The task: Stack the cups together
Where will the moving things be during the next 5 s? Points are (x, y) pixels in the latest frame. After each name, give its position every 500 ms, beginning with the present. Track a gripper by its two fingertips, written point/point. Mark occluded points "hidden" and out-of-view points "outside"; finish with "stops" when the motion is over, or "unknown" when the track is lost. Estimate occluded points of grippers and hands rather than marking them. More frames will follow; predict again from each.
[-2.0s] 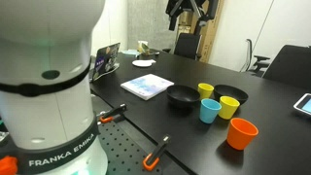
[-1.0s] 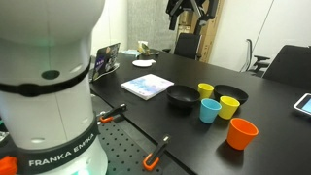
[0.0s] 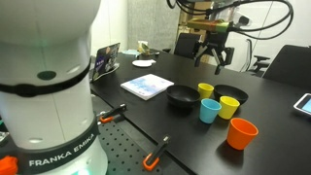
yellow cup: (228, 107) (228, 107) (228, 107) (228, 107) (228, 107) (230, 103) (231, 100) (235, 88) (221, 83) (211, 88) (213, 92)
gripper: (216, 74)/(197, 67) (227, 84)/(208, 77) (232, 95)/(213, 87) (231, 103)/(213, 95) (228, 108)/(217, 103) (223, 107)/(222, 107) (222, 102)/(221, 102) (228, 86)/(227, 86) (214, 81)/(213, 81) (204, 85)/(203, 84) (207, 89)/(206, 88)

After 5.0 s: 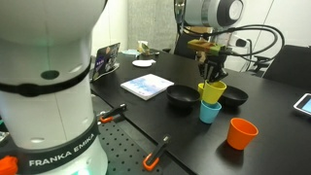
yellow cup: (213, 92) (218, 95) (218, 98) (216, 99) (214, 103) (213, 107) stops
gripper: (207, 89)/(206, 88) (212, 91)/(211, 91) (211, 96)/(210, 95) (209, 95)/(207, 94) (215, 94)/(203, 89) (246, 95)/(226, 85) (246, 103)/(228, 90) (245, 113)/(230, 99) (247, 122)/(234, 107) (248, 131)/(235, 114) (242, 133)/(237, 124)

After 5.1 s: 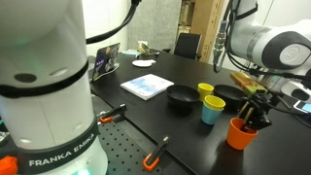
orange cup: (242, 133) (246, 135) (249, 131) (245, 109) (229, 91) (220, 89) (215, 89) (215, 96) (214, 103) stops
gripper: (242, 133)/(237, 125) (242, 130)/(241, 129) (242, 129)/(242, 128) (239, 104)/(238, 104) (218, 86)/(217, 86) (206, 84)/(205, 83) (206, 87)/(205, 86) (209, 90)/(208, 89) (215, 90)/(205, 86) (209, 85)/(193, 79) (203, 87)/(187, 82)

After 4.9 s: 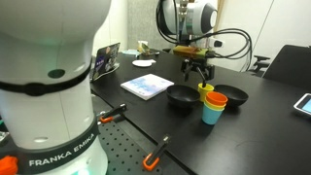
yellow cup: (205, 92) (205, 92) (205, 92) (205, 92) (205, 92) (206, 92) (209, 91) (214, 85) (225, 77) (237, 75) (234, 79)
gripper: (203, 87)/(187, 82) (201, 86)/(184, 81) (199, 82)/(183, 78) (203, 85)/(188, 81) (204, 89)/(191, 87) (199, 90)/(196, 89) (201, 89)/(200, 89) (207, 84)/(206, 84) (217, 74)/(216, 74) (231, 71)/(229, 71) (228, 78)/(227, 78)

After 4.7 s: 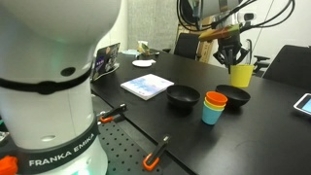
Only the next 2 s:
yellow cup: (241, 76) (231, 81) (221, 85) (217, 93) (216, 99)
gripper: (233, 73)/(231, 73) (224, 79)/(223, 79) (213, 82)/(212, 82) (214, 82)/(208, 81) (225, 78)/(207, 75)

